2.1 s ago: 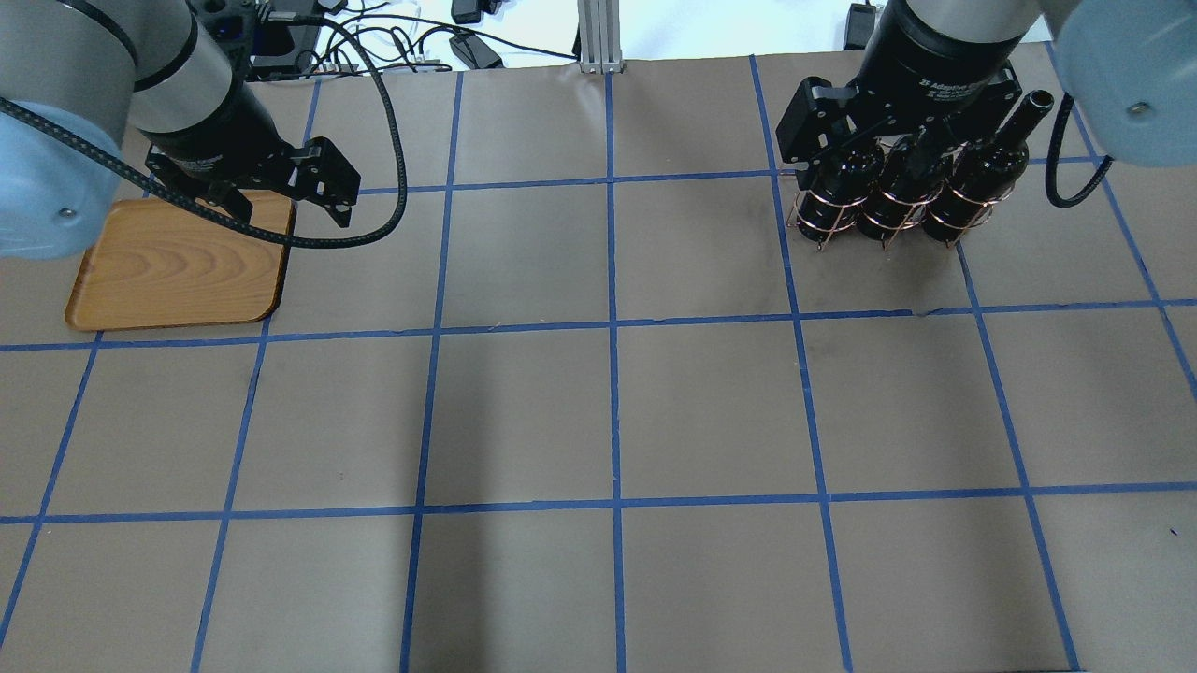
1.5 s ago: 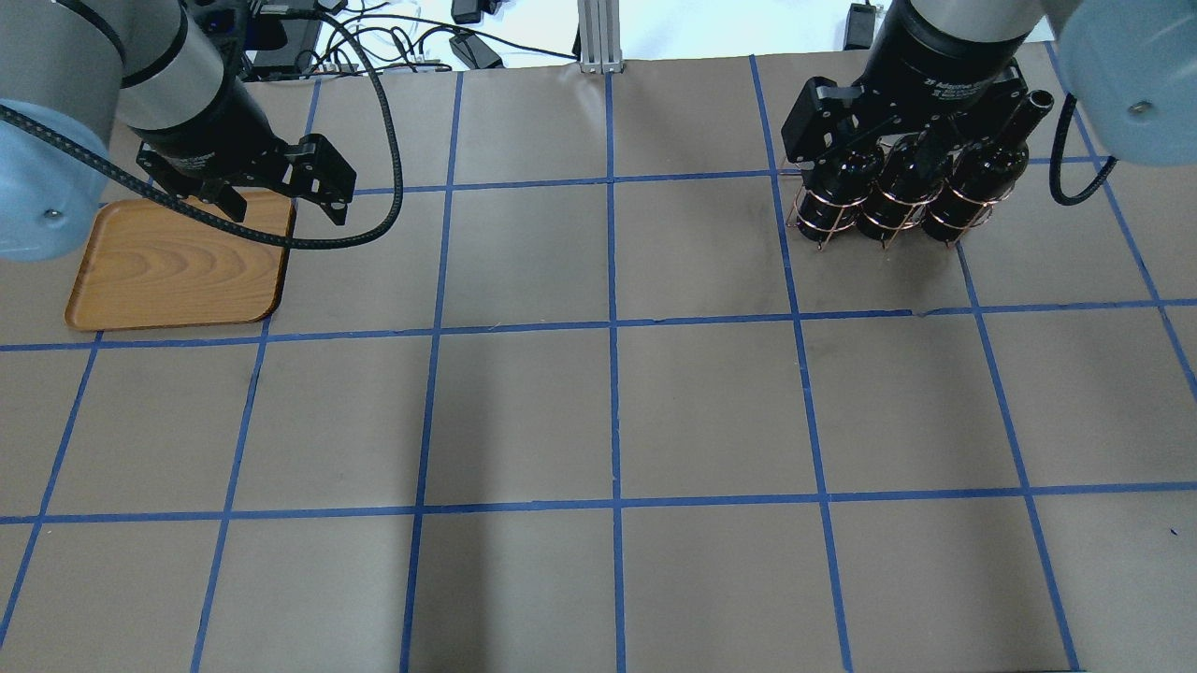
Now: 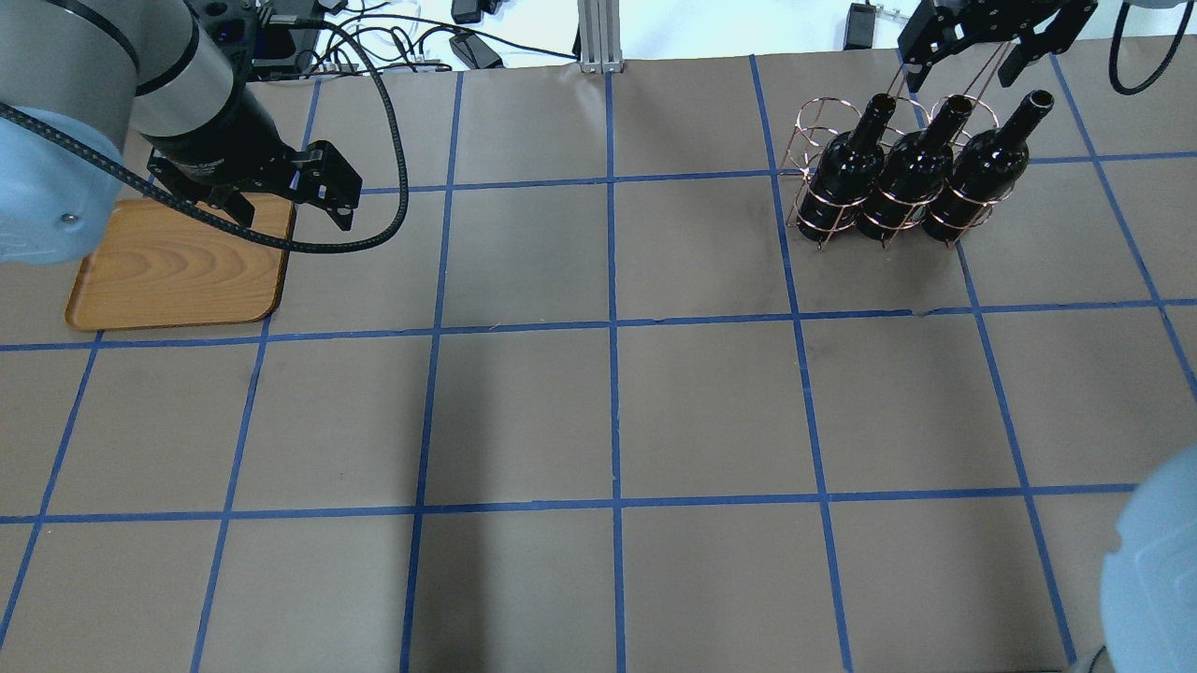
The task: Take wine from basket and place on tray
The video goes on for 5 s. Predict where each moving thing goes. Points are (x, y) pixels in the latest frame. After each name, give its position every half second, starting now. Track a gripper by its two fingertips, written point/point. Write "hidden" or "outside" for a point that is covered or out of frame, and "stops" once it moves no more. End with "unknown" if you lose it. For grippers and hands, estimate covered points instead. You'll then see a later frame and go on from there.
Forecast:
dark wine bottle: (913, 172) (913, 172) (913, 172) (913, 172) (920, 156) (925, 159) (922, 212) (911, 267) (766, 329) (672, 352) (621, 356)
robot's left gripper: (255, 219)/(345, 222) (255, 220)/(346, 222) (256, 220)/(346, 223) (257, 222)/(347, 224) (259, 222)/(348, 224) (259, 222)/(349, 224) (258, 221)/(347, 223) (249, 218)/(340, 220) (221, 212)/(313, 211) (152, 197)/(245, 196) (133, 187)/(224, 183)
robot's right gripper: (923, 78)/(1011, 73) (925, 100)/(1004, 93) (920, 121)/(991, 115) (922, 126)/(980, 121) (940, 116)/(968, 113) (973, 60)/(1005, 57) (1018, 73)/(1057, 70) (929, 197)/(969, 197) (765, 270)/(800, 272) (646, 304)/(679, 309) (593, 316)/(624, 321)

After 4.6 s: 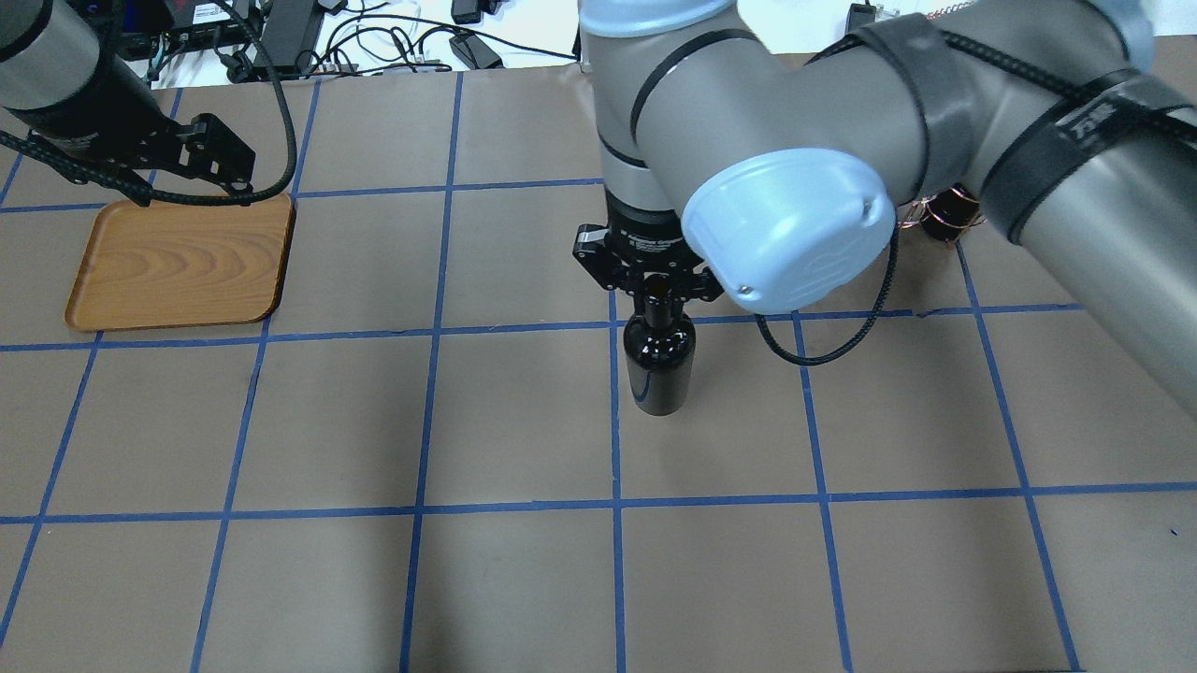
dark wine bottle: (658, 353) (613, 357) (574, 361) (539, 366) (550, 366) stops
robot's left gripper: (145, 193)/(238, 192) (131, 187)/(223, 182) (116, 187)/(207, 184) (116, 189)/(207, 186) (119, 191)/(210, 188) (124, 192)/(214, 189) (126, 192)/(216, 189) (127, 192)/(217, 189) (129, 192)/(218, 190) (177, 195)/(267, 194) (286, 205)/(378, 197)
robot's right gripper: (632, 307)/(664, 312) (589, 316)/(620, 322) (564, 323)/(594, 331) (519, 327)/(548, 335) (537, 329)/(566, 334) (541, 337)/(570, 343) (537, 333)/(566, 339) (522, 325)/(576, 335) (515, 293)/(603, 305) (657, 201)/(754, 199) (776, 167)/(881, 155)

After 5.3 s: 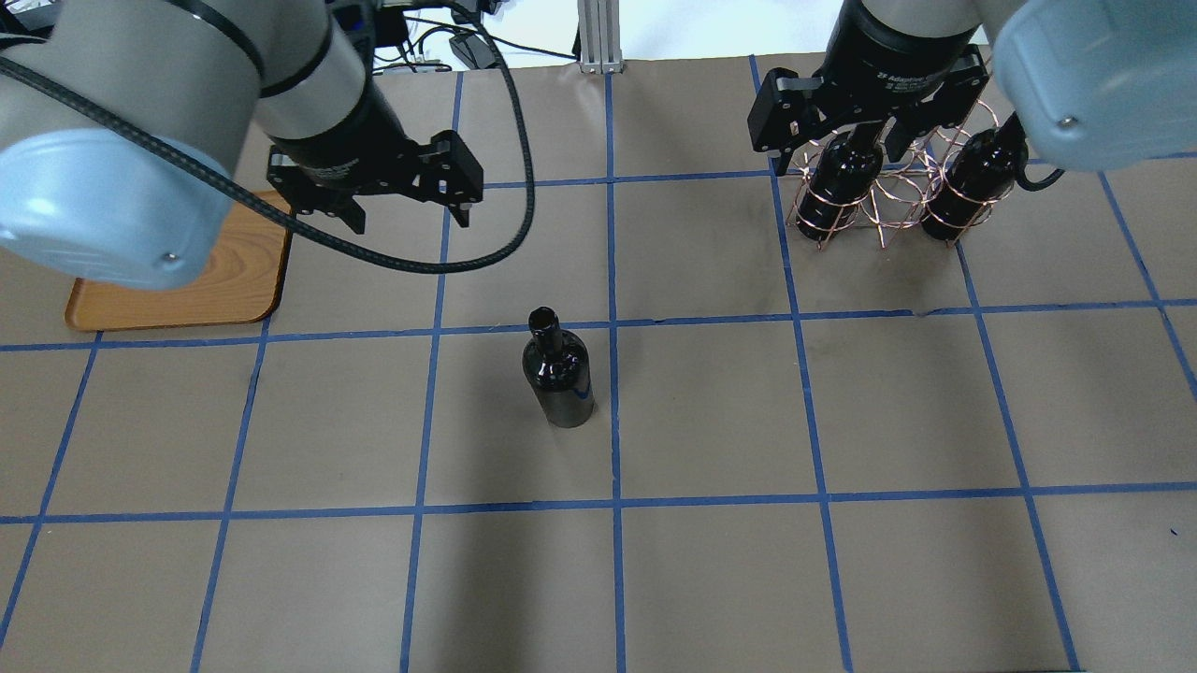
dark wine bottle: (559, 370) (559, 370) (559, 370) (559, 370) (559, 370) (559, 370) (559, 370) (552, 373) (479, 303) (385, 219) (272, 207)
robot's left gripper: (365, 224)/(460, 217) (472, 288)/(567, 286) (501, 304)/(588, 305) (510, 309)/(589, 313) (515, 326)/(573, 330) (515, 341)/(565, 345) (521, 337)/(570, 340) (529, 341)/(558, 343) (480, 268)/(510, 269) (312, 160)/(341, 163) (138, 126)/(165, 130)

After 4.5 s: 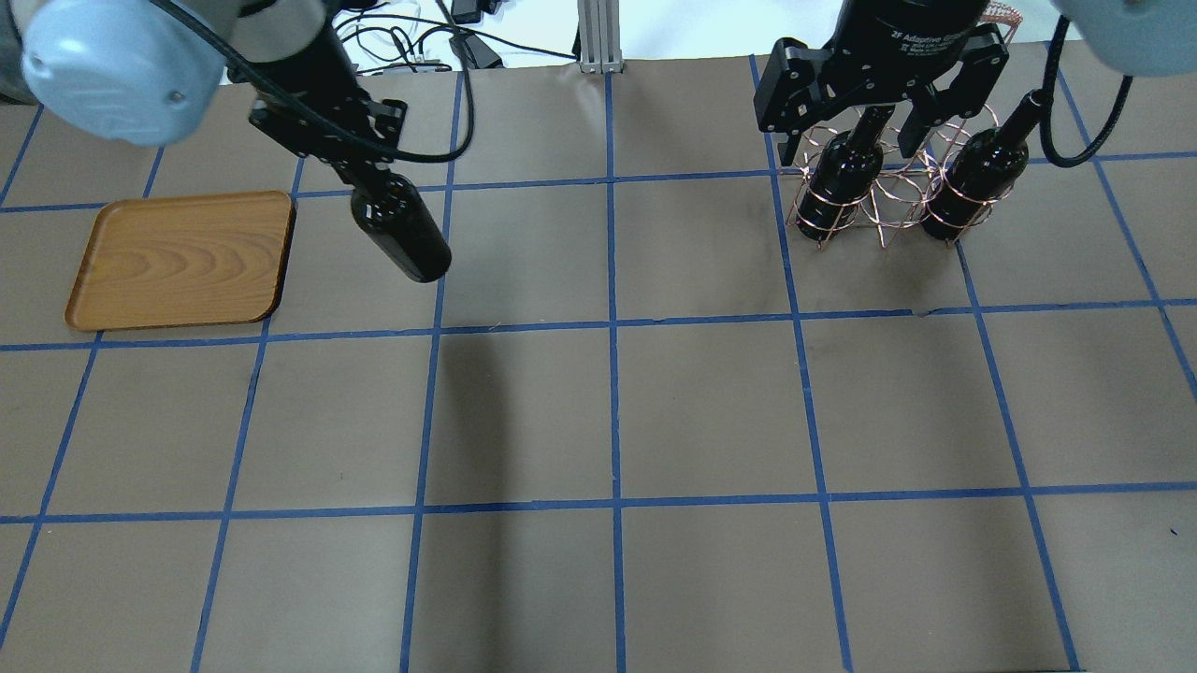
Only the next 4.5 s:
dark wine bottle: (396, 221) (283, 208) (169, 195) (144, 201) (144, 211) stops
robot's left gripper: (331, 168)/(360, 170) (150, 126)/(178, 130) (79, 138)/(105, 141) (76, 152)/(101, 155) (77, 164)/(102, 166) (69, 170)/(99, 172) (21, 151)/(96, 158) (84, 132)/(170, 132) (232, 140)/(328, 137) (281, 185)/(379, 186)

